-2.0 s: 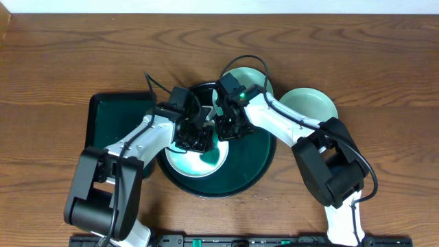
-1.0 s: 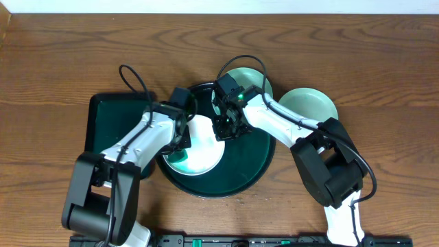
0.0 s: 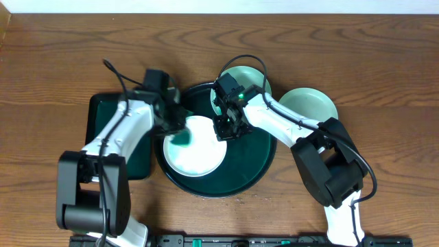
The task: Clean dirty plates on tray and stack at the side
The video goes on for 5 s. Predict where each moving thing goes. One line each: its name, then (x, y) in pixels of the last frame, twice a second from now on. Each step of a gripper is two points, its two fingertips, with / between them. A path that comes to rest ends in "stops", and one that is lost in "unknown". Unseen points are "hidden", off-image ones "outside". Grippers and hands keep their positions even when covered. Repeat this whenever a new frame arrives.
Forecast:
white plate: (195, 146) (196, 145) (200, 132) (207, 110) (212, 101) (215, 110) (249, 111) (305, 107) (313, 110) (308, 114) (307, 115)
green sponge: (180, 128) (155, 123) (145, 121) stops
robot's left gripper: (178, 124)/(180, 124) (149, 115)/(151, 115) (145, 114)/(146, 113) stops
robot's right gripper: (223, 137)/(223, 137) (222, 136)/(222, 136) (223, 121)/(223, 121) (225, 104)/(225, 104) (231, 91)/(231, 91) (234, 95)/(234, 95) (284, 83)/(284, 83) (350, 107)/(350, 107) (327, 116)/(334, 119) (298, 81)/(317, 82) (268, 82)/(280, 80)

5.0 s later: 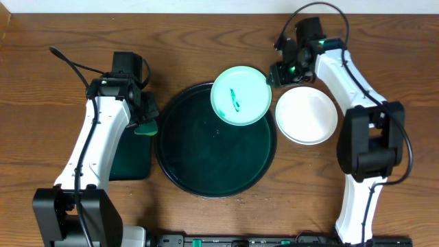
mint green plate: (241, 95) (240, 96) (232, 104) (222, 115) (213, 126) (212, 126) (212, 126) (211, 126) (210, 126) (210, 125) (213, 121)
green sponge: (145, 119) (145, 119) (153, 117) (165, 114) (178, 112) (191, 119) (204, 126) (205, 127) (198, 126) (188, 124) (169, 118)
robot's left gripper: (144, 111)/(146, 110) (144, 111)/(146, 110) (144, 111)/(146, 110) (146, 111)/(147, 110) (182, 106)/(184, 105) (201, 126)/(202, 126) (218, 124)/(220, 124) (192, 127)/(194, 127) (217, 120)/(218, 120) (187, 122)/(188, 122) (170, 104)/(172, 103)
robot's right gripper: (268, 82)/(280, 80) (263, 86)/(263, 86) (260, 91)/(260, 91) (243, 117)/(243, 117) (240, 123)/(240, 123) stops

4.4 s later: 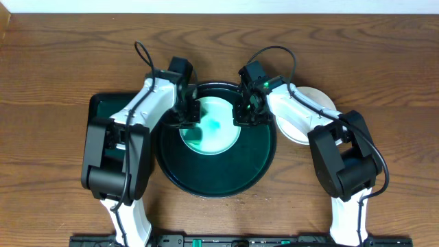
mint green plate: (210, 126) (212, 122) (215, 118) (217, 113) (218, 111) (215, 120) (245, 101) (303, 104) (309, 112) (307, 115) (307, 115)
green sponge: (192, 125) (172, 119) (153, 114) (137, 109) (137, 109) (137, 109) (137, 109) (137, 109) (137, 109) (133, 114) (131, 124)
robot's left gripper: (192, 123)/(193, 123) (175, 108)/(177, 108) (140, 100)/(142, 100) (136, 101)/(138, 100) (136, 101)/(138, 100) (136, 101)/(138, 100) (136, 101)/(138, 100) (136, 101)/(138, 100) (136, 100)/(138, 100) (135, 101)/(136, 101) (131, 122)/(133, 122)
robot's right gripper: (238, 124)/(238, 124) (238, 124)/(238, 124) (239, 115)/(239, 115) (234, 106)/(234, 106) (234, 103)/(234, 103) (231, 114)/(231, 114) (276, 89)/(276, 89) (344, 107)/(344, 107) (339, 118)/(344, 120) (312, 104)/(329, 109) (291, 97)/(311, 99)

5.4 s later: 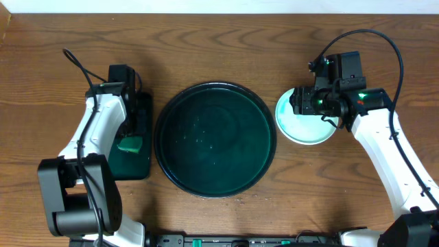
robot's left gripper: (122, 128)/(139, 128) (104, 103)/(132, 102) (101, 102)/(131, 101) (101, 102)/(131, 101) (101, 102)/(131, 101) (101, 103)/(131, 101) (101, 103)/(131, 101) (101, 104)/(131, 103) (100, 105)/(132, 103) (109, 137)/(138, 134) (112, 141)/(140, 138)
robot's right gripper: (291, 99)/(312, 100) (307, 83)/(346, 83) (338, 105)/(385, 106) (352, 105)/(399, 113) (343, 129)/(382, 135) (335, 137)/(371, 143) stops

